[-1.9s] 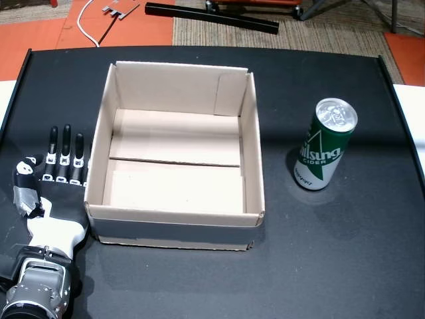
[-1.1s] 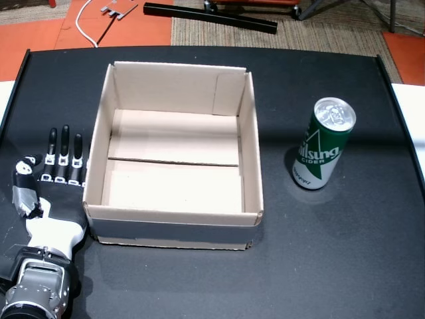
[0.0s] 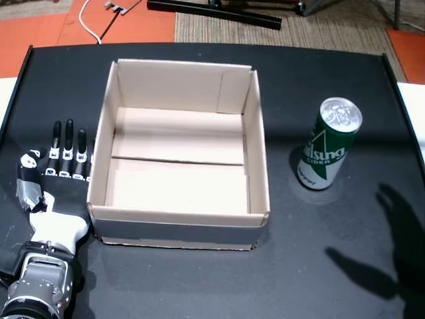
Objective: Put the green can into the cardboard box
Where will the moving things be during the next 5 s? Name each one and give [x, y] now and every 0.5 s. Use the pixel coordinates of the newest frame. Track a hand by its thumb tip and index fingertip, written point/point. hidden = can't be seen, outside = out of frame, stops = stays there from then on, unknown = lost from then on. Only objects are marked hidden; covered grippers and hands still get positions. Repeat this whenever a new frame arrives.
left robot hand: [44, 152]/[58, 123] [45, 150]/[59, 120] [45, 148]/[60, 118] [43, 148]/[58, 117] [41, 147]/[56, 116] [41, 147]/[56, 116] [41, 148]/[55, 116] [40, 147]/[54, 116] [33, 147]/[47, 115] stops
right robot hand: outside [395, 94]/[409, 44] [349, 65]/[381, 3] [338, 80]/[355, 37] [328, 94]/[329, 71] [316, 113]/[339, 77] [304, 124]/[339, 80] [291, 123]/[325, 80] [286, 114]/[318, 86] [290, 119]/[313, 99] [300, 132]/[310, 117]

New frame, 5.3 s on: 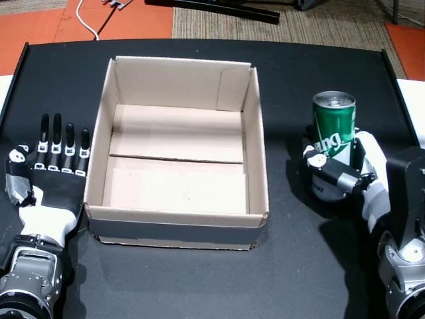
green soda can: [333, 146] [343, 142] hidden hidden hidden hidden [198, 120] [173, 125] [157, 140] [153, 141] [150, 140]
left robot hand: [31, 148]/[45, 116] [31, 146]/[46, 115] [34, 145]/[49, 114] [40, 143]/[54, 113] [45, 140]/[58, 110] stops
right robot hand: [305, 140]/[309, 128] [316, 136]/[320, 124] outside outside outside outside [179, 155]/[169, 143] [155, 144]/[155, 111] [155, 148]/[160, 99] outside outside

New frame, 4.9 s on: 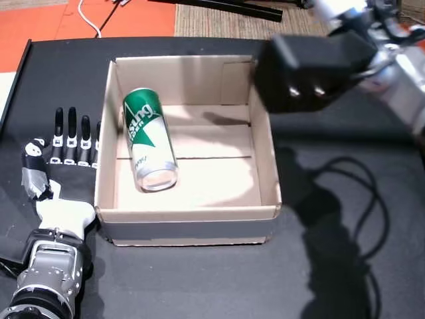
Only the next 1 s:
left robot hand: [46, 141]/[59, 109] [46, 142]/[60, 111] [37, 152]/[50, 120]

